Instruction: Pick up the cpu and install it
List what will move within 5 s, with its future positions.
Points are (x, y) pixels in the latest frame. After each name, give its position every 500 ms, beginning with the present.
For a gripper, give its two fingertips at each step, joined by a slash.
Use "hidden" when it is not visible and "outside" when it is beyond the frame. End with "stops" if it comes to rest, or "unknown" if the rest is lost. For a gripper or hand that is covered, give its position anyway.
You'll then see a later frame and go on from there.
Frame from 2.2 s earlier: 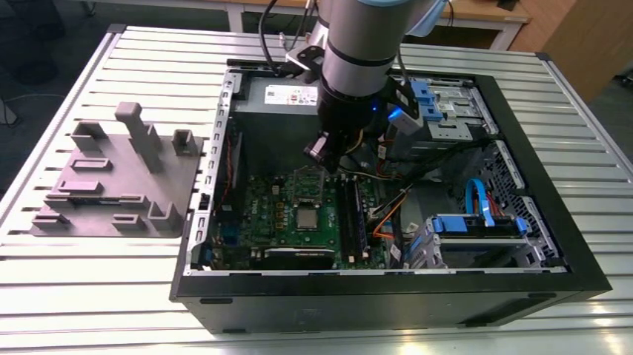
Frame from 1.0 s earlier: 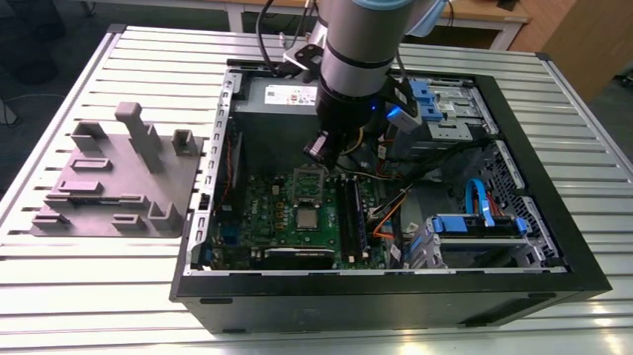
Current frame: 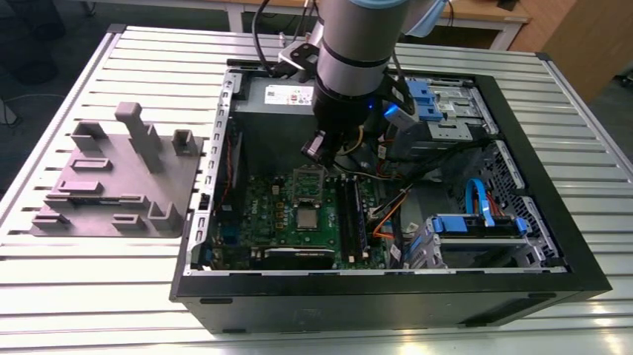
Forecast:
gripper: (328, 165)/(328, 165) (328, 164)/(328, 164) (328, 164)/(328, 164) (328, 164)/(327, 164) (328, 164)/(327, 164) (328, 168)/(328, 168) (328, 171)/(328, 171) (328, 173)/(328, 173) (329, 176)/(329, 176) (329, 178)/(329, 178) (329, 181)/(329, 182)

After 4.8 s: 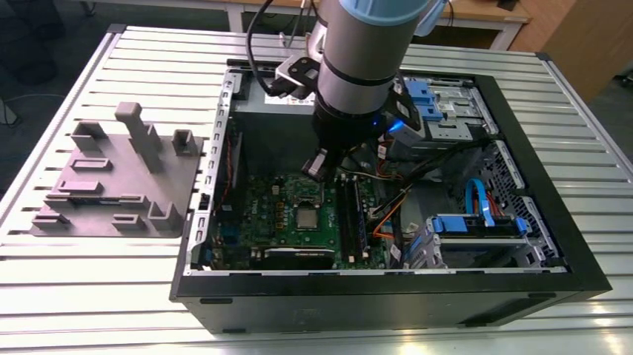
metal CPU socket load plate: (307, 190) (307, 194) (307, 207) (307, 219) stops
gripper: (329, 180)/(329, 180) (329, 184)/(329, 184) (329, 187)/(329, 187) (326, 188)/(326, 189) (319, 191)/(319, 191) (311, 192)/(311, 192) (309, 192)/(309, 192) (309, 192)/(309, 192) (309, 192)/(309, 192) (318, 192)/(318, 192) (332, 192)/(332, 192)

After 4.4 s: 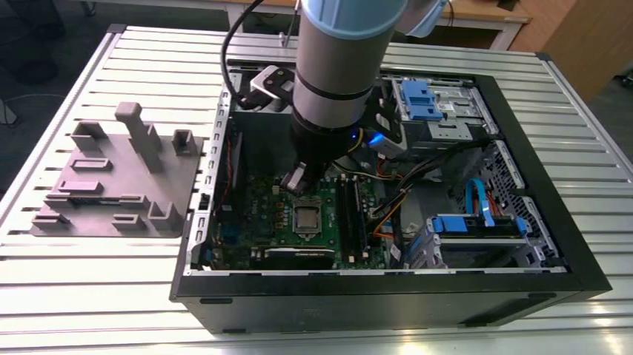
gripper: (315, 192)/(315, 192) (329, 192)/(329, 192) (339, 192)/(339, 192) (341, 189)/(341, 189) (344, 186)/(344, 186) (347, 181)/(347, 182) (346, 175)/(346, 175) (344, 174)/(344, 174) (340, 173)/(340, 173) stops

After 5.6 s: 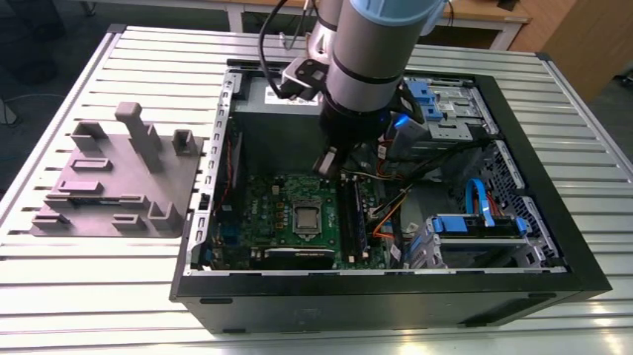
gripper: (334, 178)/(334, 178) (333, 182)/(333, 182) (331, 184)/(331, 185) (330, 185)/(330, 186) stops

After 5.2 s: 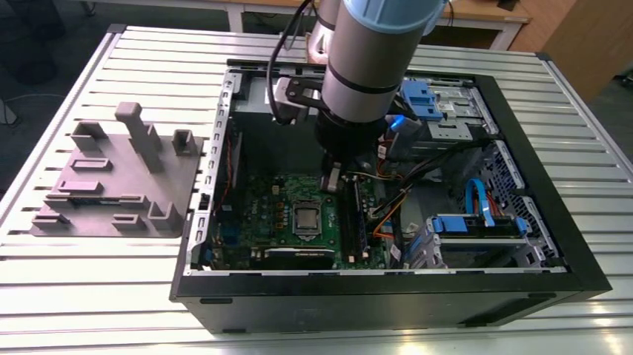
gripper: (329, 191)/(329, 191) (329, 194)/(329, 195) (330, 195)/(330, 195) (331, 196)/(331, 196) (331, 198)/(331, 198) (331, 201)/(331, 201) (331, 203)/(331, 204) (330, 206)/(330, 207) (330, 210)/(330, 210) (330, 214)/(330, 214) (330, 216)/(330, 217)

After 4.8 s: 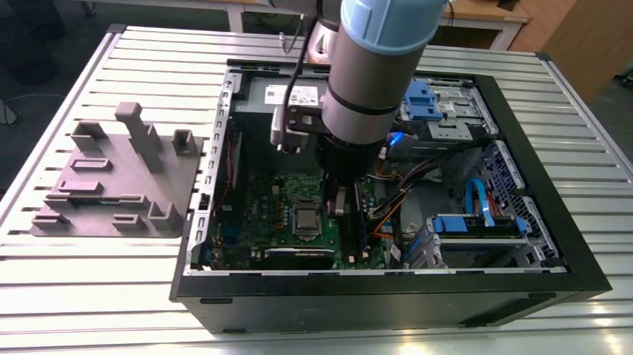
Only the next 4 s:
gripper: (330, 215)/(330, 216) (330, 218)/(330, 218) (331, 220)/(331, 220) (331, 223)/(331, 223) (330, 224)/(330, 225) (330, 227)/(330, 227) stops

